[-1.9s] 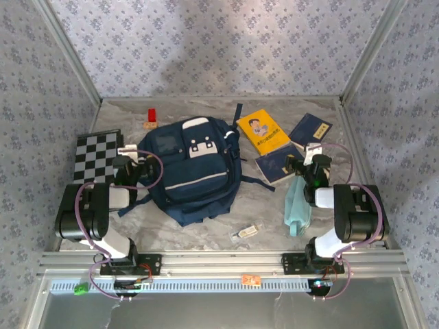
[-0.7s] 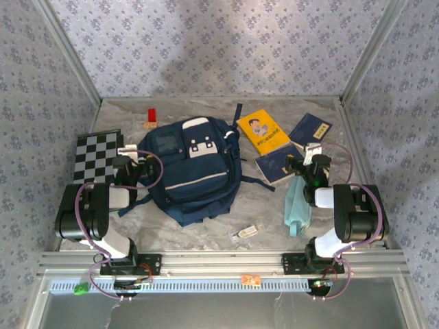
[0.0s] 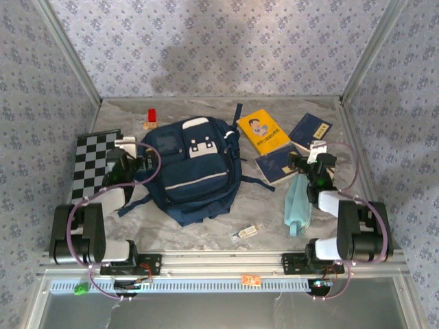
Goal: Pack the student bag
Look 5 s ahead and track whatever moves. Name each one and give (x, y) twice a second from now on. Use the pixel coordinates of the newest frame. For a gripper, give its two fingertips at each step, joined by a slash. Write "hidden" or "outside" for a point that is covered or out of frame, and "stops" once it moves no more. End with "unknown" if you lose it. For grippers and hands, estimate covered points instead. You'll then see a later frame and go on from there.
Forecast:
navy blue backpack: (191, 169) (191, 169) (191, 169) (191, 169) (191, 167) (190, 164) (188, 161) (187, 159) (187, 158) (185, 154) (185, 150)
left gripper: (151, 151)/(151, 167) (140, 138)/(144, 155) (154, 155)/(150, 171) (169, 174)/(156, 197) (174, 177)/(157, 203) (173, 167)/(156, 192) (170, 157)/(151, 182) (179, 166)/(158, 193) (184, 173)/(165, 200) (173, 163)/(154, 189) (171, 153)/(160, 174)
right gripper: (291, 154)/(290, 168) (311, 141)/(308, 155) (269, 151)/(267, 163) (238, 165)/(247, 176) (225, 176)/(240, 185) (218, 181)/(232, 190) (218, 168)/(232, 176) (223, 155)/(238, 163) (227, 153)/(237, 160) (222, 153)/(228, 158) (218, 150)/(223, 156)

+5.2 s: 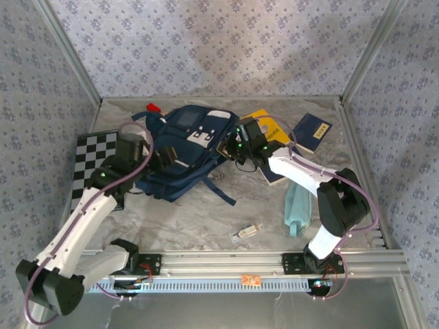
navy blue backpack: (185, 150) (191, 149) (200, 142) (202, 141) (199, 142) (199, 143) (198, 143) (200, 143) (202, 141) (191, 146) (185, 150)
small red block: (154, 109) (154, 109) (154, 109) (154, 109) (154, 109) (154, 109) (154, 109) (154, 109) (154, 109) (154, 109) (143, 110)
small orange eraser: hidden (170, 114) (190, 103) (202, 97) stops
left gripper: (174, 151)/(169, 167) (208, 180)/(203, 192) (209, 178)/(205, 187) (212, 183)/(207, 192) (222, 187)/(216, 198) (223, 180)/(220, 192) (223, 173)/(220, 184) (205, 175)/(202, 185) (197, 176)/(193, 187) (204, 184)/(200, 195) (215, 186)/(209, 199)
right gripper: (217, 149)/(223, 154) (226, 150)/(231, 156) (228, 152)/(233, 158) (224, 152)/(230, 158) (221, 152)/(227, 158) (220, 152)/(225, 159) (219, 152)/(225, 159) (222, 152)/(228, 159) (226, 151)/(232, 158) (224, 144)/(232, 151) (228, 143)/(241, 156)

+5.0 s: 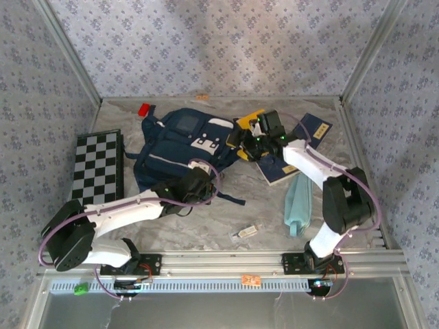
navy blue backpack: (185, 150) (188, 151) (190, 153) (192, 153) (194, 151) (195, 152) (196, 153) (196, 152) (201, 151) stops
left gripper: (215, 186)/(209, 199) (210, 186)/(205, 199) (205, 185)/(202, 198) (204, 185)/(202, 198) (208, 186)/(206, 198) (213, 187)/(211, 197) (215, 189)/(213, 197) (215, 190)/(213, 198) (195, 192)/(193, 200) (202, 189)/(201, 197) (209, 189)/(208, 198)
right gripper: (228, 143)/(241, 156) (227, 150)/(239, 162) (226, 158)/(237, 167) (226, 157)/(238, 166) (228, 144)/(243, 155) (230, 154)/(247, 168) (230, 170)/(244, 181) (228, 177)/(238, 185) (239, 168)/(248, 175) (234, 166)/(252, 178) (224, 175)/(246, 189)

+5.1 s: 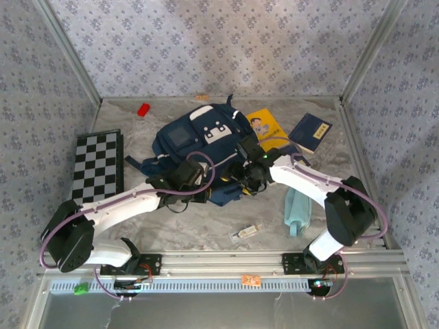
navy blue backpack: (204, 151) (203, 151) (201, 150) (200, 150) (195, 150) stops
left gripper: (211, 190)/(209, 198) (198, 186)/(197, 193) (186, 182)/(185, 187) (174, 178)/(173, 182) (167, 171)/(165, 176) (164, 163)/(163, 171) (183, 161)/(183, 171) (214, 160)/(214, 169) (233, 152)/(234, 161) (237, 149)/(237, 158) (237, 148)/(237, 157)
right gripper: (222, 178)/(245, 192) (223, 177)/(242, 188) (225, 177)/(238, 184) (226, 176)/(235, 180) (214, 179)/(223, 183) (202, 174)/(213, 182) (215, 158)/(227, 167) (245, 138)/(258, 146) (269, 124)/(279, 132) (272, 122)/(282, 131) (264, 134)/(275, 142)

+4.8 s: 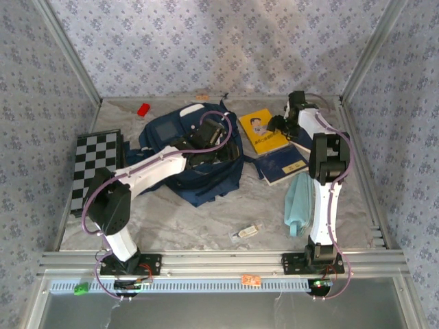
yellow book: (264, 131) (257, 134) (257, 137) (256, 136) (254, 132) (253, 124) (253, 116) (236, 132) (215, 154) (197, 171) (194, 171)
left gripper: (237, 149)/(237, 158) (236, 148)/(236, 157) (230, 146)/(230, 155) (237, 144)/(237, 153) (236, 143)/(236, 152) (226, 136)/(227, 145) (215, 129)/(217, 139) (205, 140)/(203, 152) (194, 155)/(186, 170) (185, 169)/(173, 186) (182, 175)/(171, 192)
right gripper: (268, 125)/(279, 134) (258, 147)/(270, 155) (257, 145)/(269, 152) (258, 140)/(271, 147) (260, 134)/(269, 141) (262, 123)/(269, 130) (264, 112)/(270, 118) (249, 128)/(256, 135) (228, 151)/(240, 158) (210, 170)/(225, 177) (203, 171)/(216, 179)

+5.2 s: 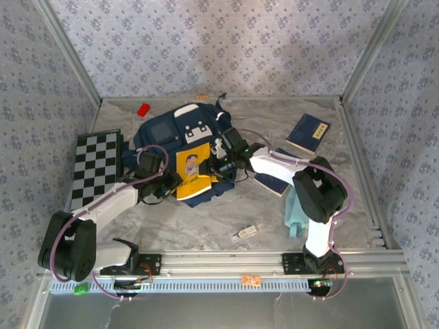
yellow book: (193, 171) (205, 160) (238, 153) (260, 149) (262, 149) (261, 152) (245, 160) (213, 162) (198, 156) (195, 156) (193, 156)
left gripper: (181, 178)/(171, 194) (181, 163)/(177, 176) (202, 165)/(197, 174) (219, 169)/(212, 176) (219, 170)/(213, 176) (213, 162)/(210, 164) (207, 147)/(204, 150) (199, 141)/(196, 144) (197, 139)/(193, 142) stops
right gripper: (200, 172)/(212, 180) (213, 163)/(222, 169) (245, 159)/(252, 165) (267, 156)/(274, 163) (268, 156)/(275, 163) (269, 159)/(276, 165) (253, 165)/(261, 171) (221, 164)/(229, 170) (205, 160)/(213, 165) (203, 167)/(211, 172) (201, 173)/(209, 178)

